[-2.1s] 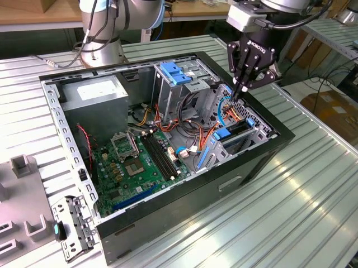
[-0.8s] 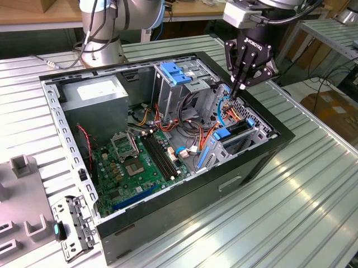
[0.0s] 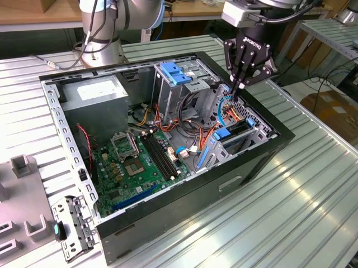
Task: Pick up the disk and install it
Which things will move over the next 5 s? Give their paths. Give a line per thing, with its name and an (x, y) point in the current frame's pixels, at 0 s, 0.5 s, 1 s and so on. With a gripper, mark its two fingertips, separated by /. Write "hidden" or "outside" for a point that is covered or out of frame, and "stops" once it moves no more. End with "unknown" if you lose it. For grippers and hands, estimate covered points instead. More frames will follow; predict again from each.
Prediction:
gripper: (234, 92)/(236, 94) (233, 94)/(235, 96) (231, 96)/(236, 99) (234, 100)/(235, 100) (236, 102)/(236, 102) (236, 103)/(241, 106) (239, 106)/(241, 107) (239, 107)/(241, 108) (238, 108)/(240, 109) (236, 109)/(238, 111) (234, 110)/(236, 112)

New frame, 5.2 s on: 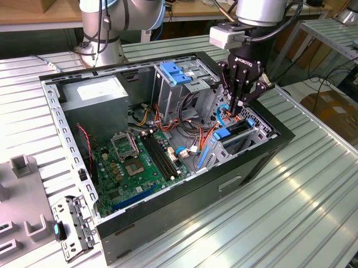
gripper: (234, 110)/(236, 112) (234, 110)/(236, 112) (234, 110)/(236, 112) (233, 110)/(235, 112) (233, 111)/(235, 113) (233, 113)/(235, 114) (235, 114)/(237, 115) (235, 114)/(236, 116) (236, 116)/(238, 118) stops

